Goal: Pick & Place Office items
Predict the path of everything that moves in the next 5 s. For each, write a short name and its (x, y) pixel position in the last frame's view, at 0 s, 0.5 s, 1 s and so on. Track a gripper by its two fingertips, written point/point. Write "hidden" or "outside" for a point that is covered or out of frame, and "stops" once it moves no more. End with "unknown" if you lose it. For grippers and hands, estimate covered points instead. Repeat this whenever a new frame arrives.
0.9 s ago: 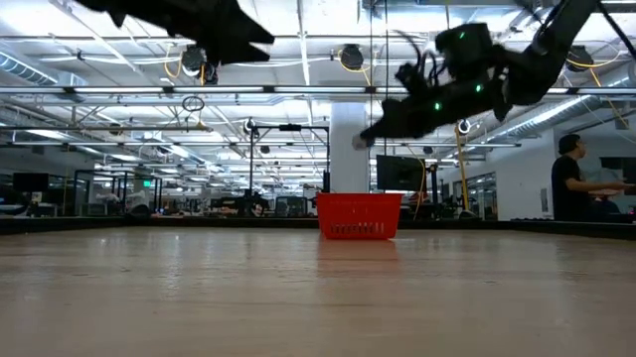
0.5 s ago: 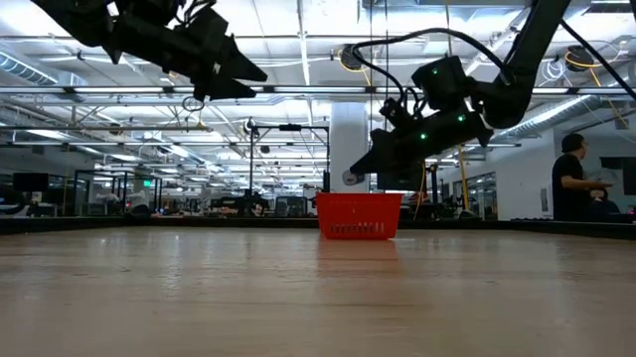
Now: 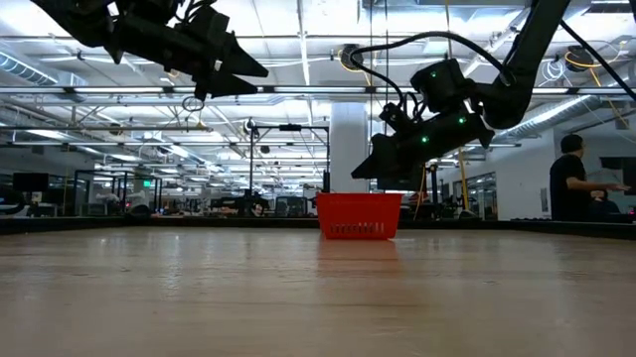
robot's left gripper: (259, 89)/(268, 73) (228, 63)/(234, 43) (186, 77)/(186, 57) (162, 90)/(159, 67) (169, 103)/(162, 83) stops
robot's right gripper: (361, 175)/(370, 176) (377, 138)/(385, 139) (415, 61)/(422, 68) (446, 54)/(451, 63) (471, 31)/(474, 45) (471, 21)/(462, 39) (485, 25)/(473, 45) (481, 88)/(473, 104) (473, 112)/(473, 117) stops

